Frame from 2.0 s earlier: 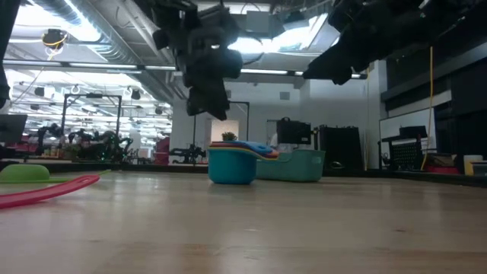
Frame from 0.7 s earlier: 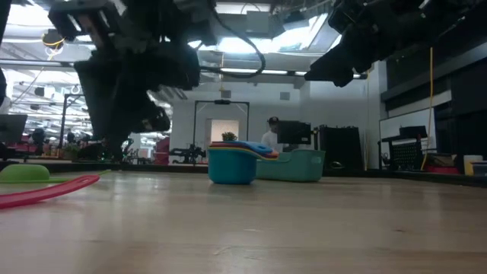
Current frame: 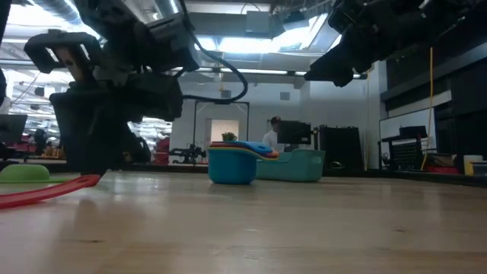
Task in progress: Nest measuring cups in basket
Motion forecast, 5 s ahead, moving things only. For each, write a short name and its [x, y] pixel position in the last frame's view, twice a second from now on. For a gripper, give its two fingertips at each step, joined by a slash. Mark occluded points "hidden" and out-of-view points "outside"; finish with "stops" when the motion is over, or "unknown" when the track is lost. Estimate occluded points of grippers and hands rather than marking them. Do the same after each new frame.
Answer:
red measuring cup: [30, 195] [30, 194] [29, 192] [97, 168] [169, 132] [216, 98] [233, 89] [231, 103] [231, 112] [232, 114] [234, 116]
robot's left gripper: [91, 183]/[80, 171] [88, 187]/[76, 175] [81, 180]/[80, 179] [162, 138]/[162, 138] [210, 96]/[210, 96] [234, 46]/[234, 46] [236, 45]/[237, 45] [242, 58]/[242, 58] [241, 66]/[241, 66] stops

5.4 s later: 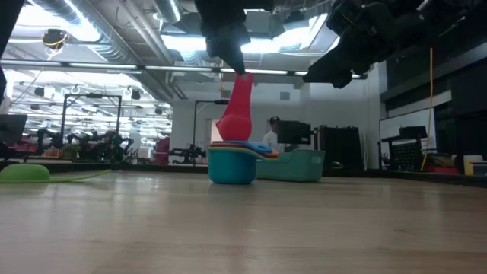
red measuring cup: [236, 117] [234, 127] [232, 136] [231, 145] [233, 145] [237, 147] stops
robot's left gripper: [242, 71]/[242, 72] [245, 74]/[245, 76] [242, 79]/[242, 81] [202, 96]/[198, 94] [218, 146]/[215, 145] [241, 140]/[239, 139] [234, 102]/[231, 99] [178, 54]/[176, 48] [171, 81]/[167, 75] [147, 127]/[144, 118] [126, 164]/[119, 156]
robot's right gripper: [310, 71]/[304, 79] [310, 71]/[304, 79] [310, 70]/[304, 79] [311, 70]/[304, 79] [295, 124]/[293, 126] [277, 146]/[277, 146] [276, 141]/[275, 142] [274, 129]/[274, 131] stops

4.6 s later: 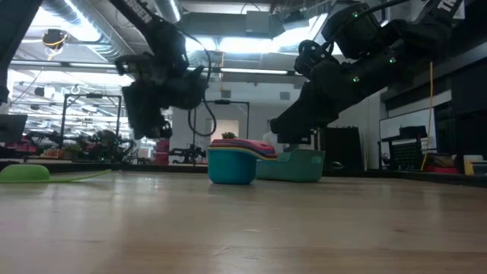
green measuring cup: [37, 174] [37, 174] [37, 174] [44, 166] [54, 155] [64, 144] [171, 114] [236, 90] [239, 100] [242, 111] [244, 118]
robot's left gripper: [137, 135]/[133, 125] [122, 167]/[115, 159] [101, 178]/[94, 168] [103, 179]/[97, 169] [97, 178]/[96, 176] [110, 158]/[110, 158] [208, 102]/[208, 102] [267, 56]/[267, 56] [263, 72]/[263, 72] [270, 76]/[270, 76] [271, 85]/[271, 86]
robot's right gripper: [273, 127]/[273, 130] [272, 126]/[273, 130] [272, 126]/[273, 130] [272, 126]/[273, 130] [272, 126]/[273, 130] [273, 126]/[273, 130] [287, 117]/[284, 124] [314, 97]/[309, 102] [312, 87]/[308, 94] [310, 70]/[304, 79] [312, 68]/[305, 77]

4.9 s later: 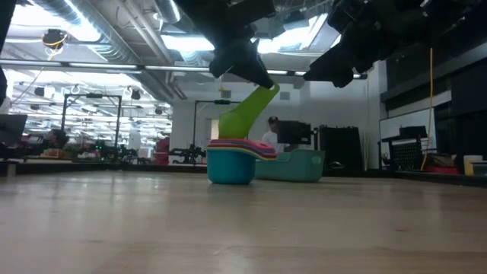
green measuring cup: [243, 117] [245, 122] [246, 126] [247, 130] [247, 130] [247, 130] [247, 130] [248, 129] [248, 130] [247, 137] [246, 142]
robot's left gripper: [271, 85]/[271, 85] [271, 85]/[271, 86] [274, 84]/[274, 86] [273, 81]/[273, 83] [238, 108]/[238, 108] [238, 123]/[238, 123] [243, 121]/[243, 121] [231, 123]/[231, 123] [219, 132]/[219, 132] [232, 132]/[232, 132] [209, 126]/[209, 126]
robot's right gripper: [312, 68]/[305, 77] [312, 68]/[305, 77] [302, 91]/[296, 99] [300, 83]/[295, 92] [282, 98]/[284, 101] [276, 113]/[278, 116] [278, 105]/[276, 111] [277, 99]/[275, 107] [271, 103]/[271, 108] [260, 109]/[260, 115] [266, 126]/[267, 129]

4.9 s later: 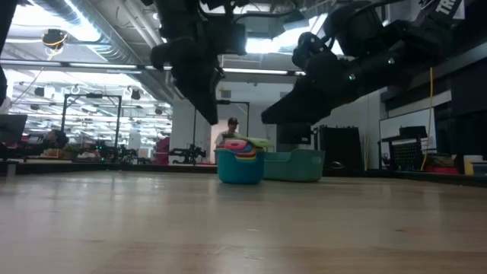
robot's left gripper: [214, 124]/[214, 124] [226, 132]/[226, 132] [233, 134]/[233, 134] [206, 134]/[206, 134] [228, 140]/[228, 140] [226, 127]/[226, 127] [186, 65]/[185, 65] [151, 29]/[151, 28] [152, 26]/[149, 20] stops
robot's right gripper: [263, 116]/[263, 121] [271, 135]/[272, 136] [260, 134]/[263, 136] [260, 133]/[262, 133] [262, 137]/[264, 137] [261, 135]/[262, 134] [260, 119]/[262, 120] stops

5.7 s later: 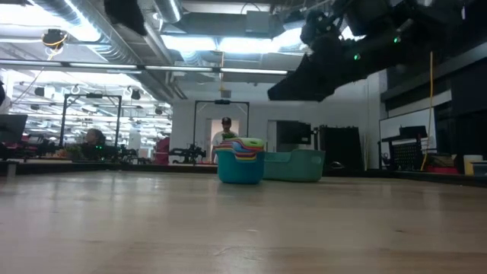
green measuring cup: [243, 142] [243, 142] [243, 142] [243, 142] [243, 142] [248, 142] [253, 142] stops
robot's left gripper: [146, 34]/[144, 23] [160, 95]/[163, 77] [159, 138]/[169, 119] [187, 147]/[196, 127] [219, 156]/[228, 134] [243, 154]/[251, 132] [242, 158]/[250, 135] stops
robot's right gripper: [268, 95]/[269, 99] [291, 74]/[290, 80] [292, 87]/[291, 91] [292, 87]/[291, 91] [292, 88]/[291, 92] [294, 92]/[293, 96] [296, 127]/[295, 128] [288, 158]/[288, 157] [279, 164]/[279, 163] [272, 153]/[272, 153] [276, 159]/[276, 159]

